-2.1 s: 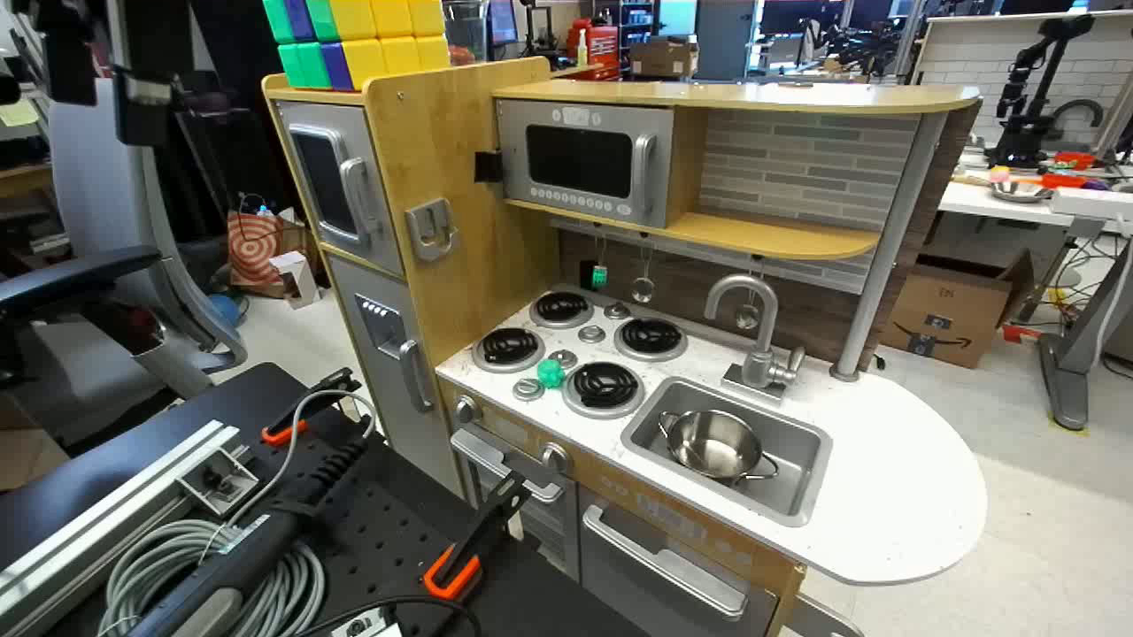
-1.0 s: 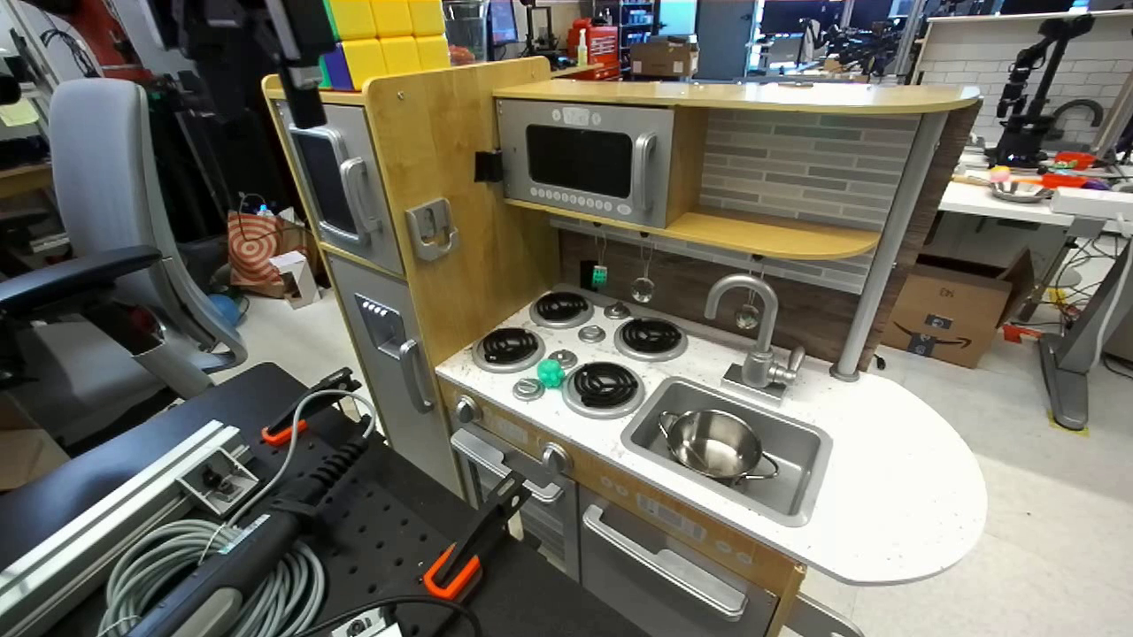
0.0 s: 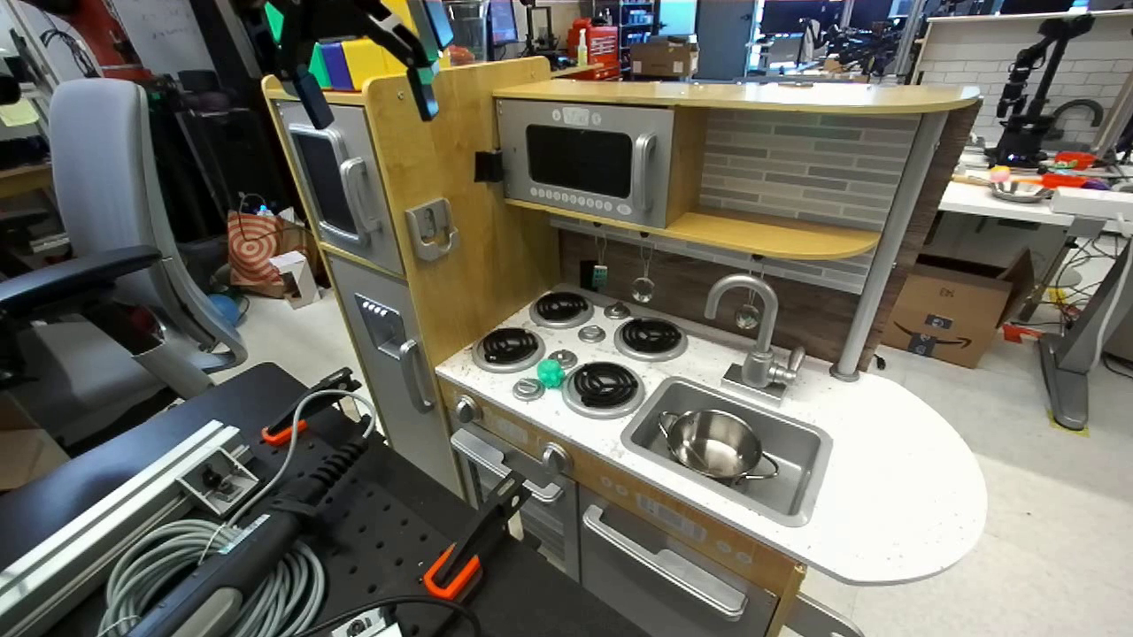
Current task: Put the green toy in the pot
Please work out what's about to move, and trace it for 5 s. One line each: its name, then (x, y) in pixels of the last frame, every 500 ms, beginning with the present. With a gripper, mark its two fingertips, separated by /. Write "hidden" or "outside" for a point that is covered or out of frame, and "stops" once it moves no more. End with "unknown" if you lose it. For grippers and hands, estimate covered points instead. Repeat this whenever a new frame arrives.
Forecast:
gripper: (429, 115)/(332, 124) (449, 109)/(340, 116) (473, 124)/(372, 136) (516, 194)/(432, 206) (552, 232)/(480, 241) (558, 229)/(487, 239) (581, 274)/(517, 285) (582, 311)/(525, 319) (579, 327)/(525, 338) (577, 321)/(525, 334) (552, 343)/(502, 356)

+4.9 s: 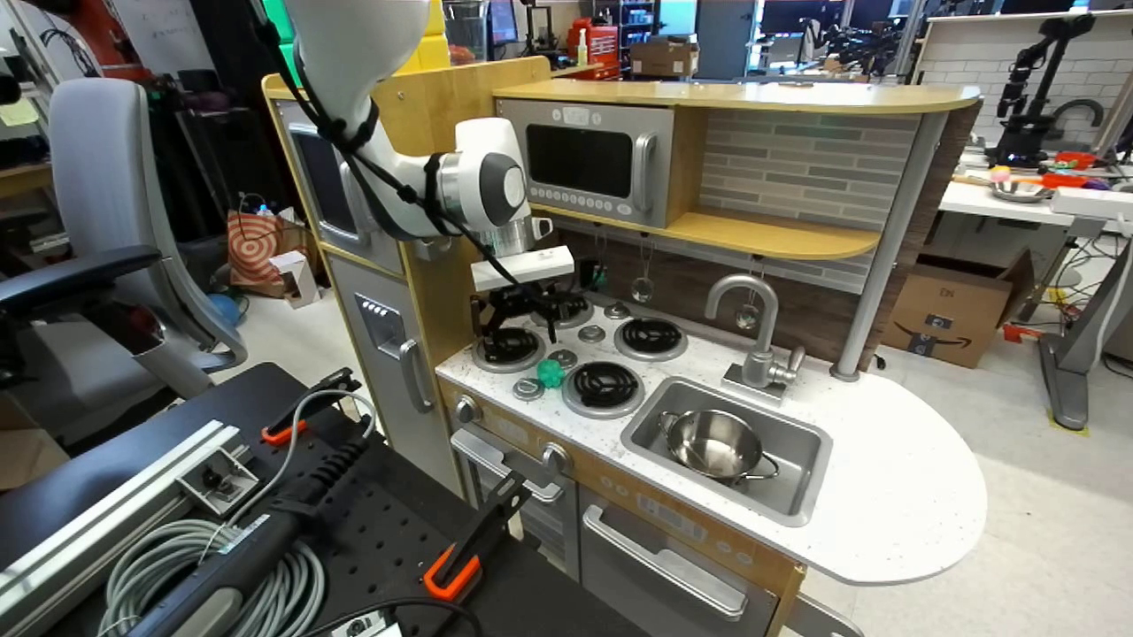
green toy: (551, 373) (551, 373) (551, 373) (559, 374) (590, 379) (623, 384) (659, 400) (680, 426) (700, 413) (692, 410) (697, 426)
gripper: (552, 340)/(502, 353) (567, 347)/(516, 359) (578, 362)/(528, 372) (574, 366)/(544, 372) (569, 372)/(548, 372) (642, 388)/(617, 386) (671, 398)/(646, 393) (698, 439)/(674, 425) (718, 421)/(697, 405) (711, 422)/(692, 406) (718, 442)/(700, 425)

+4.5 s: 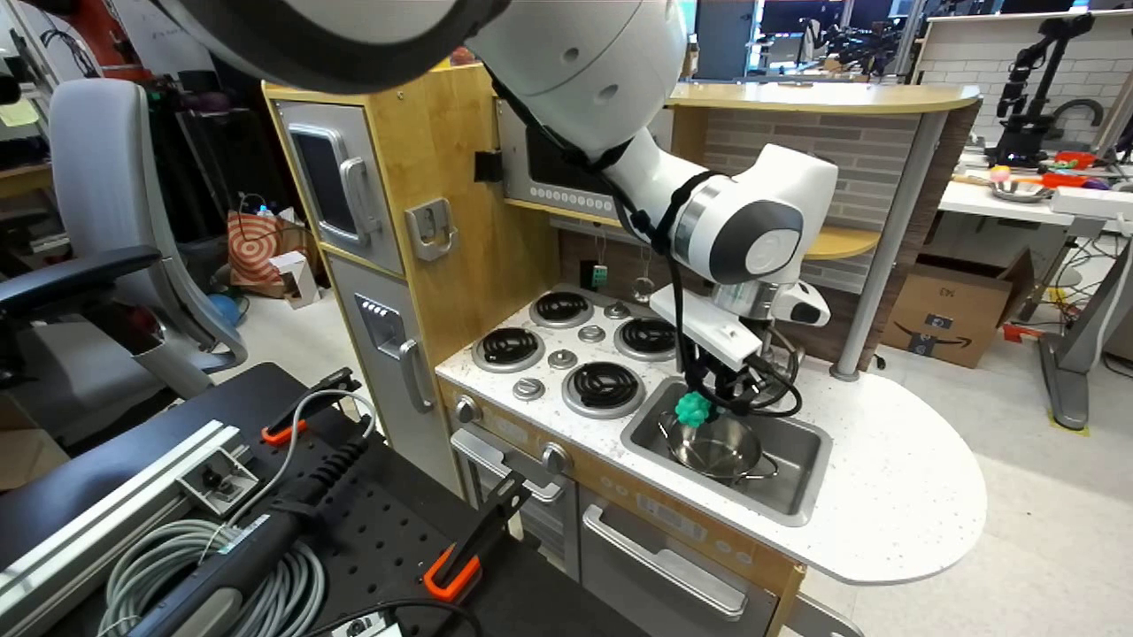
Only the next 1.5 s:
green toy: (692, 409) (696, 424) (701, 440) (705, 455)

